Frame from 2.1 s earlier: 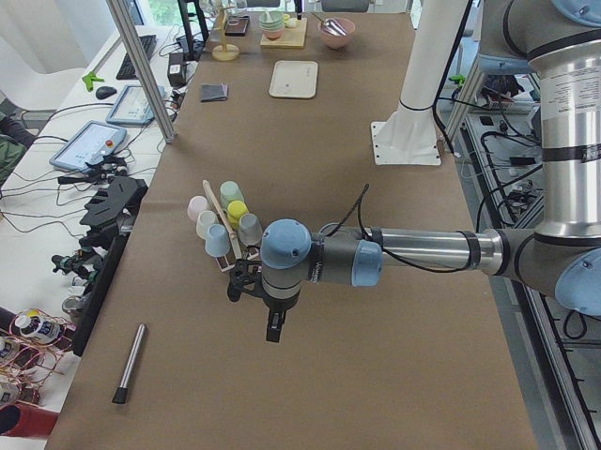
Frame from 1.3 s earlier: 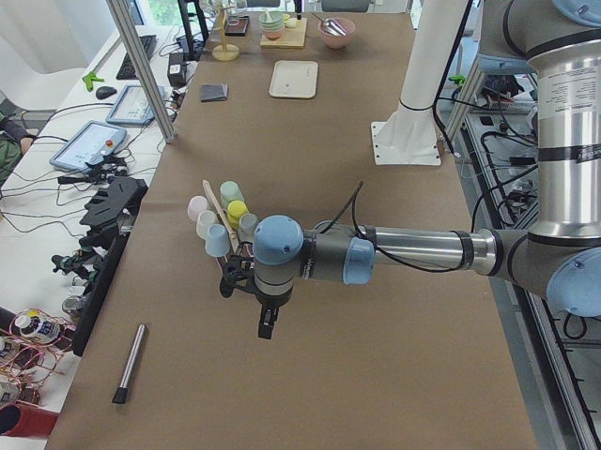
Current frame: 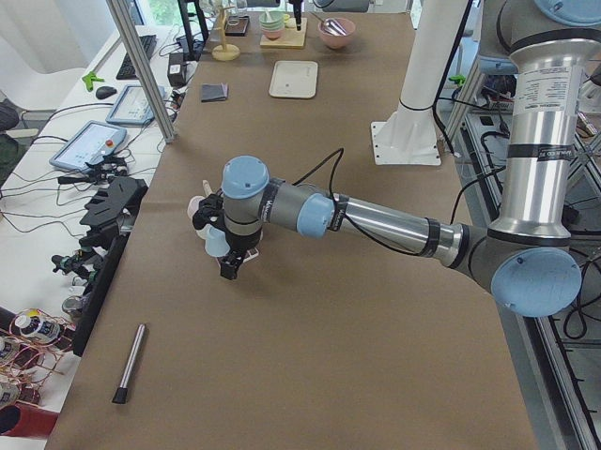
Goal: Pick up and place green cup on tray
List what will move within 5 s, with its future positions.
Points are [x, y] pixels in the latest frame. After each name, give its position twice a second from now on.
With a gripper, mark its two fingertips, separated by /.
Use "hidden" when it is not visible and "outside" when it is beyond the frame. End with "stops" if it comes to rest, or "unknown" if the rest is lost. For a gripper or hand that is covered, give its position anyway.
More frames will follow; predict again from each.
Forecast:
cream tray: [294, 79] [294, 79] [294, 79] [294, 79] [294, 79] [294, 79] [293, 80] [291, 93] [290, 110] [292, 127] [303, 141]
robot's left gripper: [233, 276]/[250, 248] [228, 254]/[250, 231] [215, 213]/[241, 198] [215, 175]/[241, 172] [214, 149]/[238, 161] [218, 145]/[239, 166] [222, 154]/[238, 176] [231, 156]/[241, 176] [233, 171]/[242, 190] [232, 179]/[241, 198] [230, 186]/[239, 204]
robot's right gripper: [299, 31]/[298, 23] [296, 45]/[294, 34] [295, 57]/[296, 47] [295, 61]/[298, 52] [295, 64]/[297, 57] [296, 64]/[297, 61] [297, 64]/[297, 63] [289, 66]/[289, 66] [286, 83]/[286, 83] [296, 108]/[296, 107] [304, 119]/[304, 119]

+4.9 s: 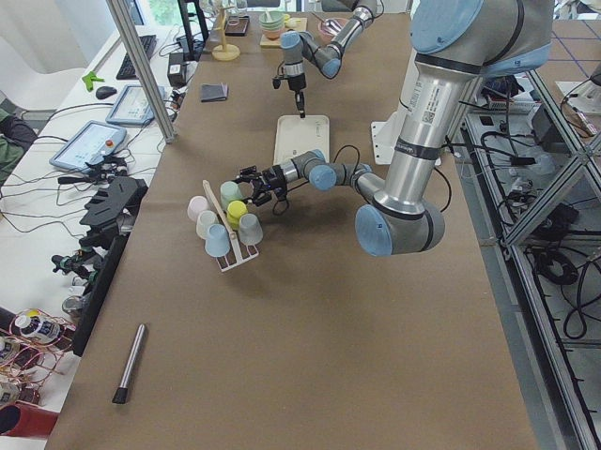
green cup: [232, 195] [232, 195] [232, 195] [232, 195] [230, 193] [229, 190] [227, 184] [226, 178] [228, 169] [234, 155] [242, 136]
robot's left gripper: [231, 185]/[239, 203] [227, 187]/[236, 205] [225, 190]/[234, 208] [223, 192]/[232, 209] [222, 194]/[228, 207] [221, 192]/[227, 203] [220, 185]/[224, 197] [220, 180]/[223, 192] [222, 173]/[225, 186] [224, 154]/[226, 168] [230, 138]/[230, 153]
robot's right gripper: [303, 119]/[303, 118] [307, 120]/[307, 120] [298, 102]/[300, 97] [292, 58]/[293, 50] [302, 21]/[300, 13] [311, 7]/outside [314, 4]/outside [314, 2]/outside [314, 2]/outside [315, 4]/outside [316, 5]/outside

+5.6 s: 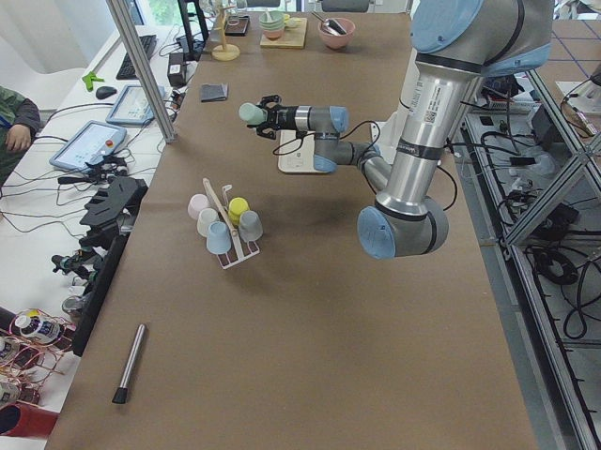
green cup: [252, 113] [269, 114] [286, 114] [301, 115] [307, 118] [306, 124] [304, 132] [307, 138] stops
robot's left gripper: [251, 108]/[248, 125] [267, 91]/[267, 109] [284, 96]/[292, 108] [296, 109]/[310, 110] [301, 112]/[314, 109] [294, 124]/[308, 121] [292, 128]/[305, 125] [292, 125]/[306, 122] [293, 128]/[307, 125] [296, 131]/[311, 127] [295, 140]/[314, 135]
robot's right gripper: [321, 1]/outside [323, 1]/outside [323, 2]/outside [321, 1]/outside outside [312, 2]/outside [309, 2]/outside stops

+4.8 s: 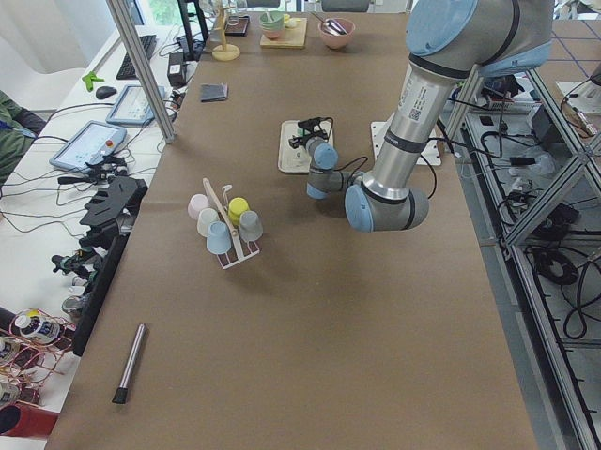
robot's left gripper: [295, 137]/[314, 131] [295, 140]/[315, 135] [297, 126]/[317, 121] [285, 117]/[305, 111] [260, 118]/[279, 113] [238, 131]/[256, 126] [217, 149]/[235, 137] [217, 196]/[232, 174] [231, 277]/[246, 249] [278, 330]/[287, 297] [276, 326]/[287, 293]

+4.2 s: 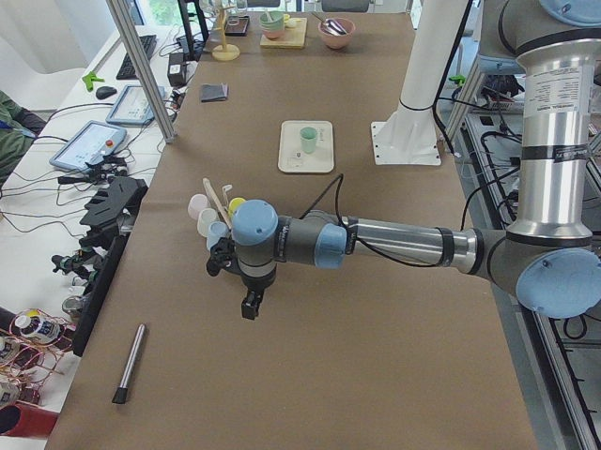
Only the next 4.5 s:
robot's left gripper: [253, 311]/[266, 280] [282, 331]/[291, 298] [273, 323]/[284, 291] [272, 321]/[283, 288] [272, 319]/[283, 287] [273, 319]/[284, 287] [273, 320]/[284, 287] [273, 320]/[284, 287] [273, 319]/[284, 287] [271, 315]/[282, 283]

